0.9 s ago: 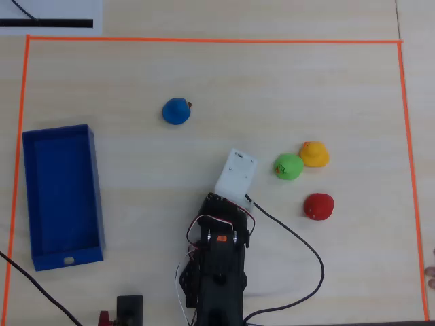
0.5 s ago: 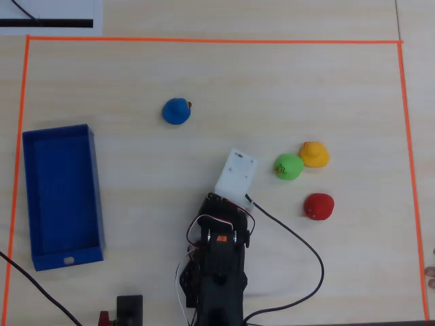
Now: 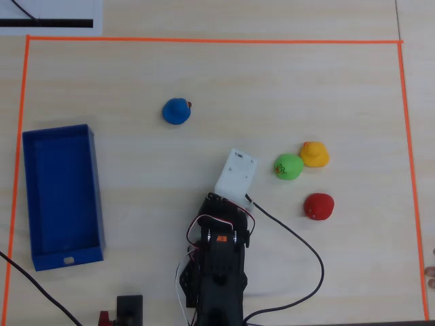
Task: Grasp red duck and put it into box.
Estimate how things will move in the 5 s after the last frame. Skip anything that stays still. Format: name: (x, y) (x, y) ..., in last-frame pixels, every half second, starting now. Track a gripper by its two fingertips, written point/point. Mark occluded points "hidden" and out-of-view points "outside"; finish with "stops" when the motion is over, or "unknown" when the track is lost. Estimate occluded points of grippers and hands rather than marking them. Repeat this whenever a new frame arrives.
gripper: (221, 201)/(220, 201) (221, 201)/(220, 201) (221, 201)/(220, 201) (221, 201)/(220, 201) (220, 201)/(220, 201) (242, 193)/(230, 186) (319, 157)/(293, 134) (350, 183)/(327, 160) (359, 203)/(336, 181) (343, 207)/(322, 186) (339, 206)/(317, 185)

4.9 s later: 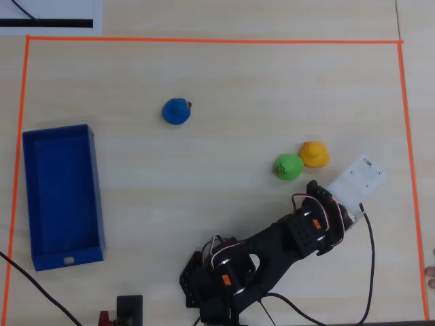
red rubber duck: hidden (319, 206) (318, 208) (322, 206) (266, 155) (143, 148) (67, 177) (68, 203) (76, 211) stops
gripper: (340, 206)/(319, 185) (334, 211)/(313, 191) (330, 215)/(312, 198) (326, 216)/(323, 213) (302, 140)/(299, 136) (139, 138)/(135, 136) (64, 175)/(59, 174) (77, 192)/(51, 194) (129, 123)/(119, 121) (188, 150)/(188, 150) (207, 201)/(207, 201)

